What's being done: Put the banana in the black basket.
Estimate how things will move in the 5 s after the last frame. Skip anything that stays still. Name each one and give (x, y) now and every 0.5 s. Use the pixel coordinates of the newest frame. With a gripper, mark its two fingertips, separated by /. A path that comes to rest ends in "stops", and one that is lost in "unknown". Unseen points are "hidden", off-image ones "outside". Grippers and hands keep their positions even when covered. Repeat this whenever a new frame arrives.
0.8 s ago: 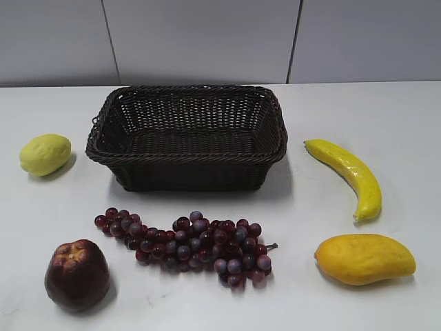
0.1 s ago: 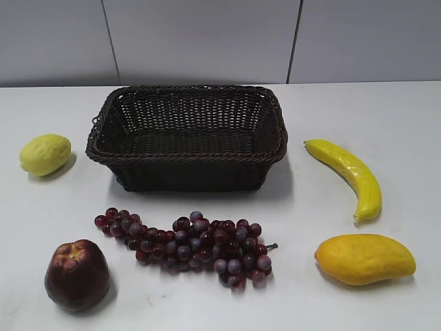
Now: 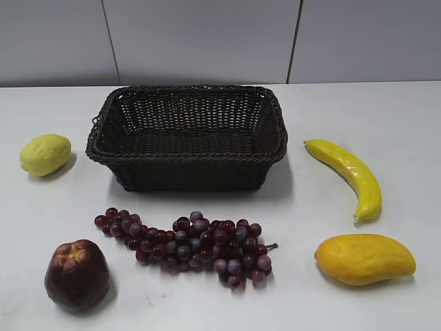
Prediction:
yellow banana: (353, 173) (353, 173) (353, 173) (353, 173) (353, 173) (353, 173) (353, 173) (355, 148) (335, 75) (249, 43) (211, 106)
robot's right gripper: outside outside outside (398, 113)/(440, 106) (350, 139)/(389, 130) (343, 171)/(379, 163) (345, 185)/(373, 178) (351, 177)/(369, 173) (337, 78)/(357, 77) (236, 50)/(256, 48) (206, 106)/(223, 101)

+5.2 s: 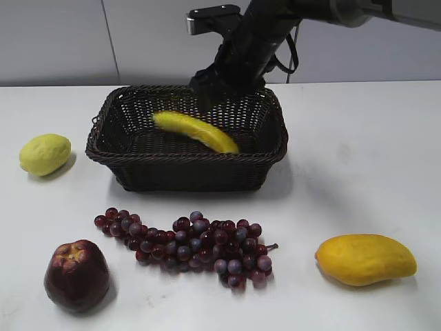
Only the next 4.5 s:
robot's right gripper: (202, 109)/(230, 100) (222, 103)/(252, 87) (284, 39)/(324, 17) (344, 92)/(389, 69) (427, 166)/outside outside outside stops

